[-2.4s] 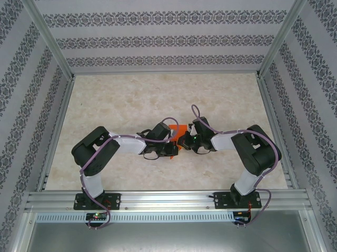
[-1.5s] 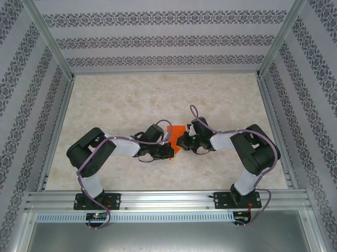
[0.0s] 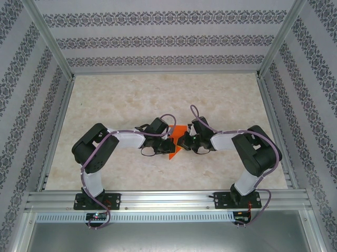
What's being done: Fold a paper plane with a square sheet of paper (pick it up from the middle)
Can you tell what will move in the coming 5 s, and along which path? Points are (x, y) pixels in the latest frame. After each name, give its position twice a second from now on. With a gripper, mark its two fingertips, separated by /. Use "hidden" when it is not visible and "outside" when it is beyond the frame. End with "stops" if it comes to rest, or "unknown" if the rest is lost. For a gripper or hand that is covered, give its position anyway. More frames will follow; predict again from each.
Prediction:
robot's left gripper: (174, 152)/(174, 152) (174, 152)/(174, 152) (174, 152)/(174, 152) (174, 152)/(174, 152) (174, 153)/(174, 153) (174, 152)/(174, 152) (174, 152)/(174, 152) (172, 142)/(172, 142) (168, 144)/(169, 144) stops
robot's right gripper: (177, 145)/(177, 145) (178, 144)/(178, 145) (177, 146)/(177, 147) (185, 140)/(185, 141) (191, 137)/(192, 138) (183, 142)/(184, 142) (189, 138)/(190, 139) (186, 134)/(191, 137) (183, 137)/(188, 141) (182, 138)/(187, 142) (181, 140)/(187, 144)

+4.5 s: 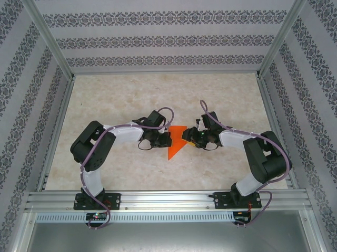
robot's left gripper: (170, 146)/(170, 146) (169, 146)/(170, 146) (170, 146)/(170, 146) (170, 147)/(170, 146) (166, 145)/(169, 145) (166, 146)/(173, 148) (164, 152)/(171, 155) (163, 152)/(168, 154) (162, 150)/(166, 152) stops
robot's right gripper: (182, 138)/(187, 142) (181, 139)/(187, 143) (180, 138)/(185, 142) (177, 139)/(181, 141) (178, 141)/(179, 142) (175, 142)/(175, 143) (175, 141)/(175, 142) (174, 140)/(175, 141) stops

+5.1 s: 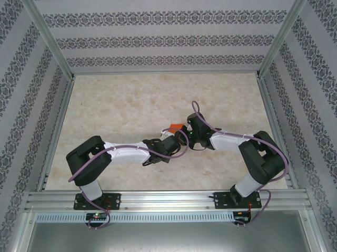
robot's right gripper: (173, 139)/(173, 139) (173, 139)/(173, 139) (173, 138)/(173, 138) (172, 138)/(174, 139) (175, 129)/(182, 134) (170, 134)/(172, 136) (166, 135)/(168, 136) (169, 134)/(171, 135) stops

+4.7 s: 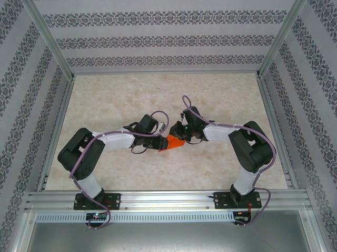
robot's left gripper: (161, 145)/(167, 146) (163, 146)/(167, 147) (162, 146)/(166, 147) (161, 145)/(166, 147) (162, 146)/(165, 148) (164, 147)/(164, 147) (167, 149)/(167, 149) stops

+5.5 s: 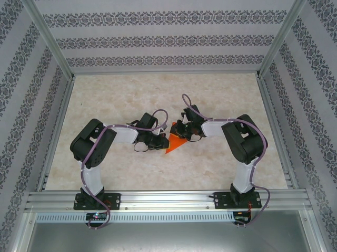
robot's left gripper: (169, 148)/(169, 148) (164, 148)/(167, 147) (166, 141)/(168, 141) (171, 143)/(172, 142) (170, 149)/(171, 148) (165, 151)/(166, 151) (173, 144)/(174, 144) (173, 150)/(173, 150) (172, 152)/(172, 152) (170, 156)/(171, 156) (168, 160)/(168, 160)

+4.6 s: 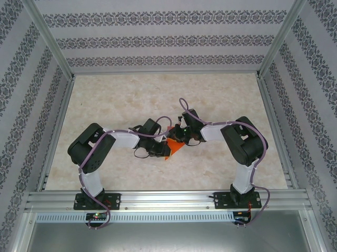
robot's left gripper: (169, 157)/(170, 157) (167, 163)/(167, 163) (168, 150)/(169, 150) stops
robot's right gripper: (168, 137)/(170, 138) (168, 137)/(169, 138) (168, 137)/(169, 138) (168, 137)/(169, 138) (169, 136)/(171, 137) (169, 139)/(169, 139) (172, 136)/(173, 136) (177, 130)/(177, 130) (183, 122)/(183, 123) (178, 122)/(179, 123) (174, 136)/(174, 136)

